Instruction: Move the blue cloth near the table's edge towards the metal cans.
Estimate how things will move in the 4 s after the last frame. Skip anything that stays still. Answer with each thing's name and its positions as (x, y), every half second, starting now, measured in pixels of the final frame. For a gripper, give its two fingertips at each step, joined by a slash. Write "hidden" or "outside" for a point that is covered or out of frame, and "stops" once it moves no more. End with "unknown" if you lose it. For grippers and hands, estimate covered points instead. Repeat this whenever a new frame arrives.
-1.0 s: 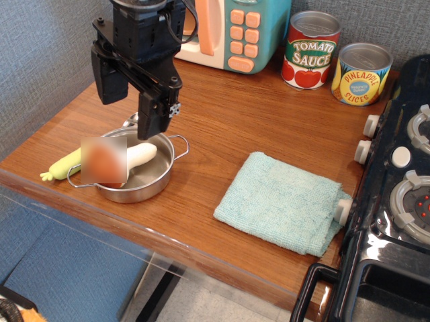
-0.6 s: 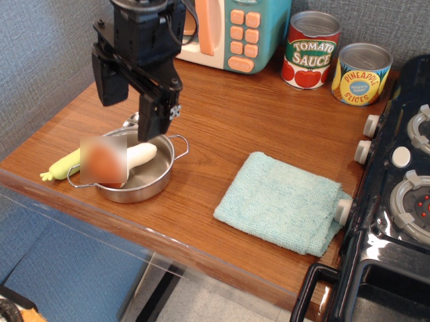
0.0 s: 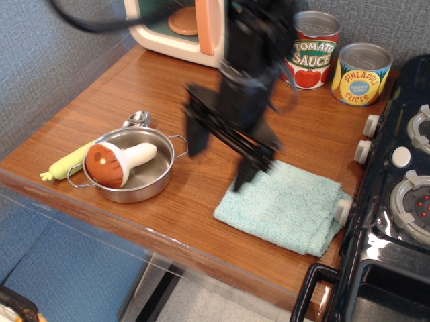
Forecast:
light blue cloth: (282, 204) (282, 204) (282, 204) (285, 199) (296, 174) (291, 142) (283, 122) (276, 119) (269, 115)
black robot gripper: (194, 154)/(239, 188) (237, 196)/(288, 226) (251, 194)/(302, 221) (248, 195)/(294, 219) (263, 168)/(309, 187) (258, 139)/(301, 153) (251, 123)/(294, 131) (244, 91)/(288, 96) (236, 58)/(283, 60)

